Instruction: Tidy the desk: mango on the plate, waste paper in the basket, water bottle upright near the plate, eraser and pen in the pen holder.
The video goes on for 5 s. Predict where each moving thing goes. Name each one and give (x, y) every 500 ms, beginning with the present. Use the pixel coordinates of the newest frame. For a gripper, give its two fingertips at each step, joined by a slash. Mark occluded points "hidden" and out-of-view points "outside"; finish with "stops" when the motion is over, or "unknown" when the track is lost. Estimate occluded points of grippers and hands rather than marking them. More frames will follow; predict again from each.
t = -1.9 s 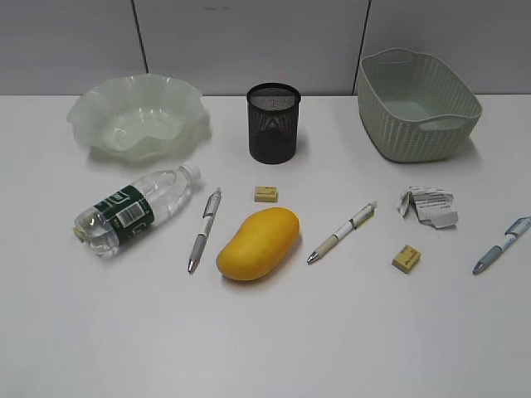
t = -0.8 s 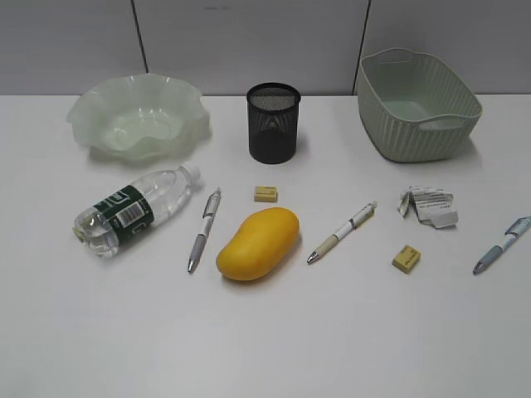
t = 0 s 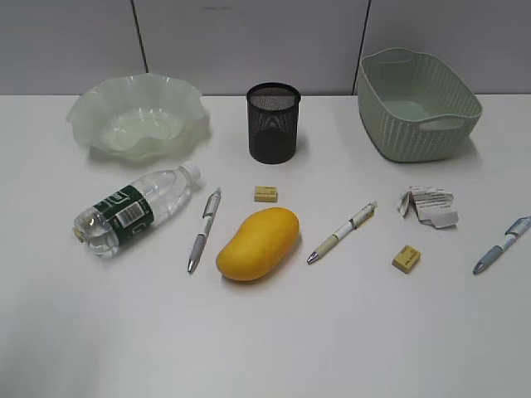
yellow mango: (258, 244) (258, 244) (258, 244) (258, 244) (258, 244) (258, 244) (255, 238) (213, 159) (172, 81) (123, 50) (134, 82)
robot's left gripper: outside outside (63, 177)/(106, 200) (151, 215)/(195, 250) (210, 221)/(251, 254) (226, 233)/(262, 265) (231, 247)/(264, 277) (233, 232)/(262, 259) (170, 94)/(204, 112) (88, 54)/(124, 62) (117, 101)/(148, 108)

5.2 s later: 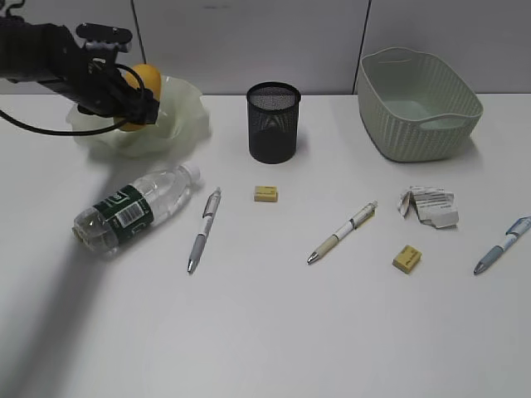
yellow mango: (139, 98) (143, 119) stops
robot's left gripper: (121, 111)/(153, 117) (118, 107)/(153, 114) (90, 78)/(127, 85) (68, 118)/(106, 120) (36, 130)/(76, 133) outside/(16, 192) outside outside outside outside outside
robot's right gripper: outside outside outside outside outside outside outside outside (520, 191)/outside (455, 175)/(507, 174) (420, 197)/(466, 193)

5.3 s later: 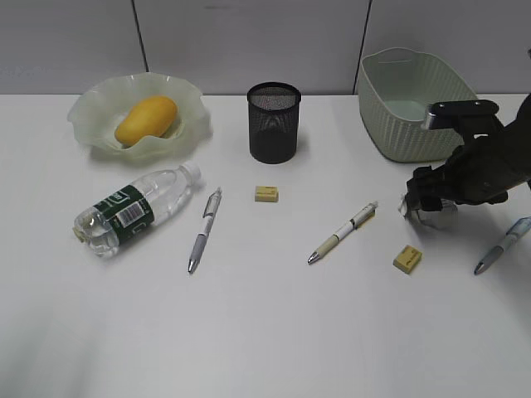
crumpled white paper: (429, 206) (425, 197) (439, 170) (433, 127) (418, 77) (414, 83) (414, 114) stops
robot's right gripper: (413, 203)/(455, 198) (424, 201)/(436, 199) (438, 184)/(445, 183) (456, 77)/(463, 76) (423, 48)/(431, 47) (394, 66)/(435, 62) (408, 61)/(447, 58) (440, 133)/(484, 132) (512, 65)/outside outside outside

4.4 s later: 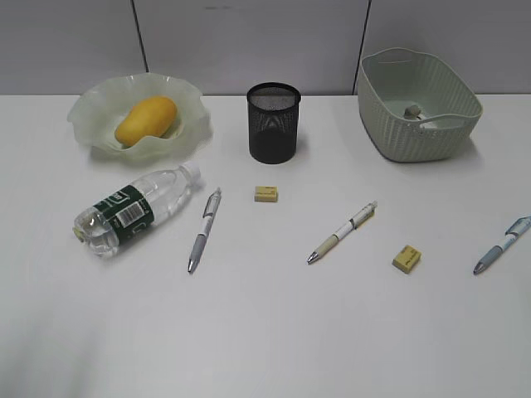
clear water bottle with green label: (136, 209) (136, 209) (136, 209) (136, 209) (136, 209) (136, 208) (139, 200) (141, 193) (139, 135) (72, 66) (7, 66)
robot's left gripper: outside outside outside (38, 127)/(72, 133) (107, 151)/(142, 169) (129, 177)/(159, 197) (135, 197)/(163, 216) (135, 195)/(158, 212) (137, 133)/(164, 148) (75, 50)/(110, 57) outside/(20, 42)

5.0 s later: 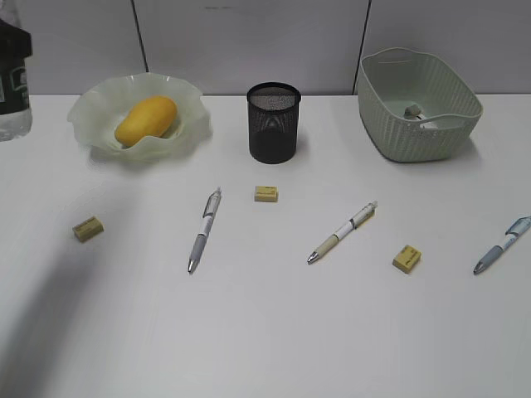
clear water bottle with green label: (7, 66) hidden (3, 124) (41, 141) (62, 150) stops
robot's left gripper: outside/(20, 42) outside outside/(10, 96) (37, 138)/(75, 139) (53, 140)/(88, 140) (48, 150)/(89, 151) (32, 181)/(78, 183) outside/(45, 136) outside outside outside

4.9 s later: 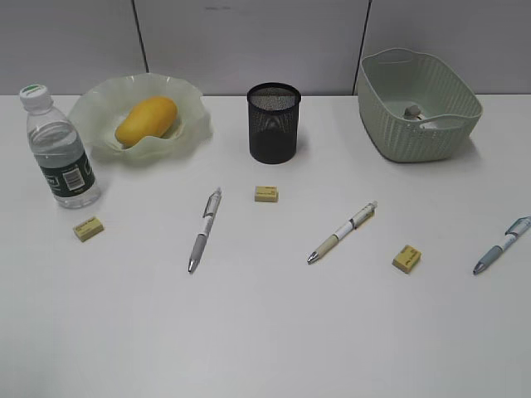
robot's right gripper: outside outside outside (509, 204)/outside (473, 176)/(519, 179) (516, 203)/outside (498, 226)/outside (490, 236)/(525, 248) (502, 243)/(513, 247) (517, 234)/(527, 236) (512, 79)/(523, 80)

